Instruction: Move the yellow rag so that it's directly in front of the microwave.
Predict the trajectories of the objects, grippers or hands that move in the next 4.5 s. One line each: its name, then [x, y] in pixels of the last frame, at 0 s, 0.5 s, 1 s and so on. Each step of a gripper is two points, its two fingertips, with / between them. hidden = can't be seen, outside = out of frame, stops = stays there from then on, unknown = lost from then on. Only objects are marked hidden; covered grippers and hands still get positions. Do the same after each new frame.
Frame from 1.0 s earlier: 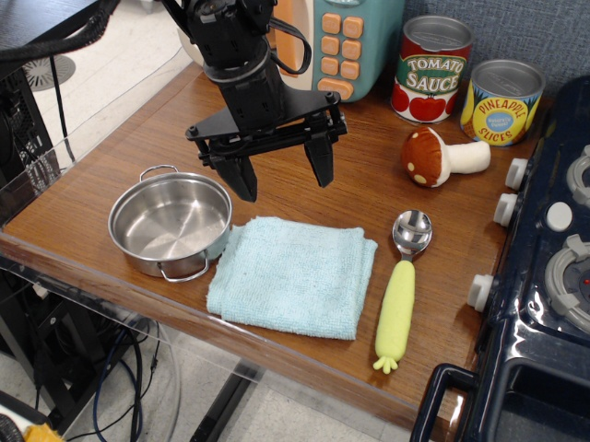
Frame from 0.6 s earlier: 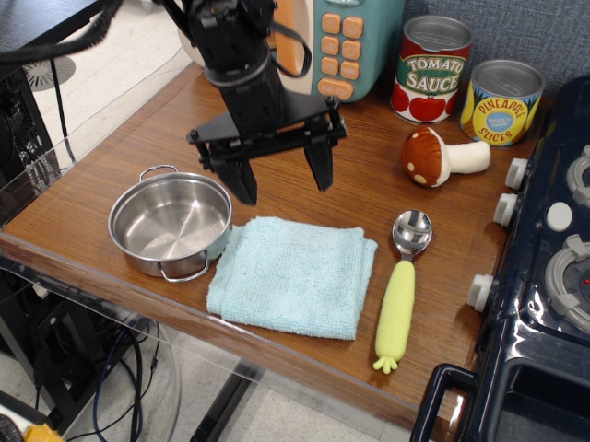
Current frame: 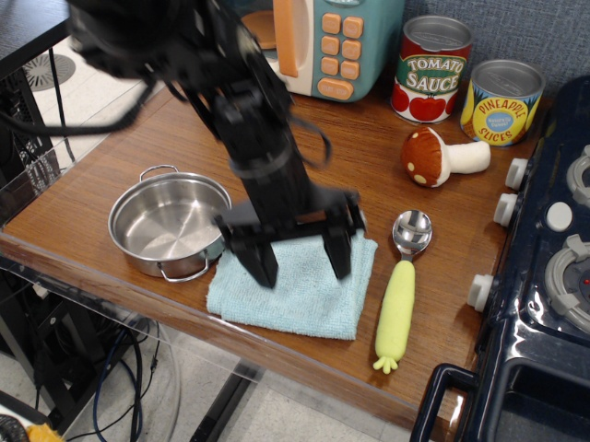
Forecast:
light blue folded rag: [291, 277] [290, 278] [291, 273] [312, 222] [315, 161] [255, 132] [188, 114] [182, 114] [175, 121] [175, 121]
black two-finger gripper: [268, 286]/[343, 278] [258, 305]/[329, 304] [260, 294]/[331, 294] [289, 233]/[354, 229] [295, 168]/[351, 156] [237, 143]/[289, 127] [171, 125]/[219, 108] [165, 125]/[212, 105] [158, 130]/[205, 103] [155, 98]/[203, 67]

